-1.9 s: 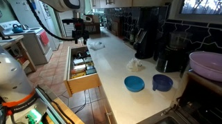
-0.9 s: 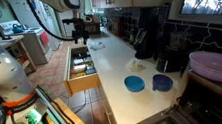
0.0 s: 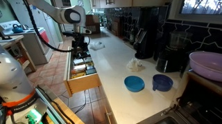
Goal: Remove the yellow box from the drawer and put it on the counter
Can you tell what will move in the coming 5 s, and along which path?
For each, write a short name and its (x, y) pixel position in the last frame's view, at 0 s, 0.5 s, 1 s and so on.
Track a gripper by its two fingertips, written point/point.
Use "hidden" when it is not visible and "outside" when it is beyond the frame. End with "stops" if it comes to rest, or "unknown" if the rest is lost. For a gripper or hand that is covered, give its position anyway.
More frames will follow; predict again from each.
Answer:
gripper: (84, 55)/(76, 53) (80, 66)/(72, 63) (79, 68)/(72, 65) (79, 67)/(71, 64) (82, 71)/(75, 68) (83, 74)/(78, 72) (85, 74)/(81, 72) (85, 75)/(81, 74) (83, 74)/(80, 73) (81, 71)/(80, 71) (80, 69)/(79, 69)

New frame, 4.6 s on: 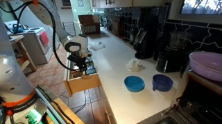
yellow box: (79, 75) (79, 73) (79, 71) (79, 68) (79, 64) (81, 58) (86, 51) (96, 47) (99, 47) (100, 45) (100, 45)
gripper: (81, 71)/(81, 71) (79, 69)/(79, 69) (78, 65)/(78, 65) (77, 59)/(77, 59) (76, 56)/(76, 56) (77, 49)/(77, 49) (80, 39)/(80, 39) (90, 36)/(90, 36) (93, 37)/(93, 37) (95, 34)/(95, 34) (94, 34)/(94, 34)

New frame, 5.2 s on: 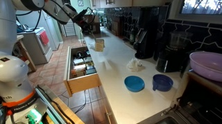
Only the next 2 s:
yellow box: (99, 45) (100, 46) (101, 49) (102, 51) (103, 54)
gripper: (94, 34)/(94, 34) (94, 35)/(94, 35) (96, 41)/(96, 41) (98, 43)/(97, 43) (99, 41)/(96, 43)

